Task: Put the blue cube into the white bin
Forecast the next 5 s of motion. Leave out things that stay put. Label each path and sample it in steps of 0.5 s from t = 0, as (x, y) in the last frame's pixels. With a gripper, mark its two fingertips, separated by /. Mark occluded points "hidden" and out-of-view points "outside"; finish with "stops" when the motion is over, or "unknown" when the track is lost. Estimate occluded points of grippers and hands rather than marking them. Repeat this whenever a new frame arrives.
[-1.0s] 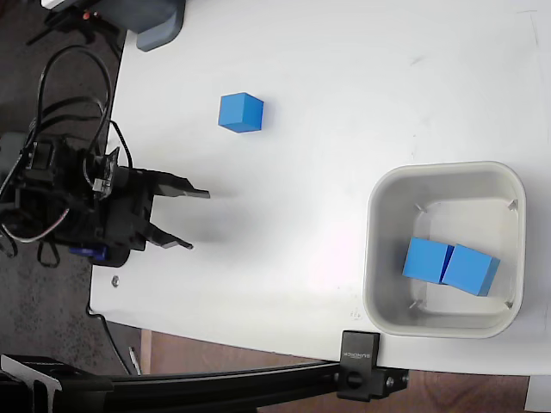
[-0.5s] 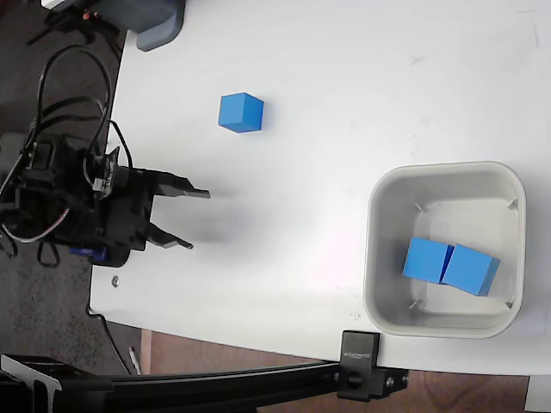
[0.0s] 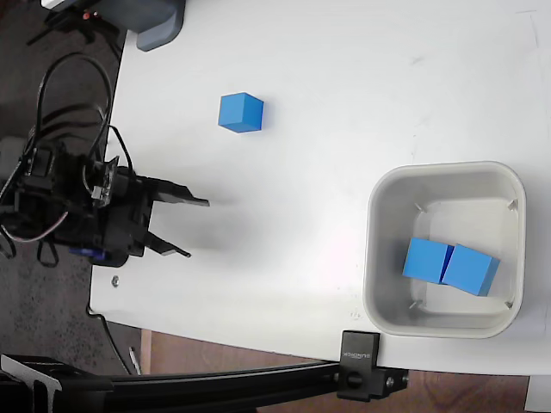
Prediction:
blue cube: (241, 112) (241, 112) (241, 112) (241, 112) (241, 112) (241, 112) (241, 111) (235, 100) (328, 205) (416, 246) (459, 233)
black robot gripper: (208, 203)/(190, 256) (217, 138)/(203, 194) (242, 70)/(227, 120) (232, 75)/(219, 123) (238, 77)/(226, 126) (247, 87)/(236, 133) (250, 91)/(244, 128) (243, 79)/(237, 118) (340, 181)/(331, 232) (396, 209)/(381, 280) (311, 189)/(294, 262)

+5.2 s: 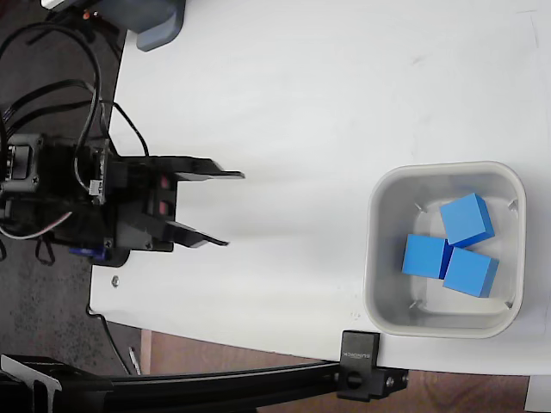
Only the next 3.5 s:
black robot gripper: (244, 176)/(228, 244) (228, 183)/(213, 244) (213, 191)/(197, 245) stops

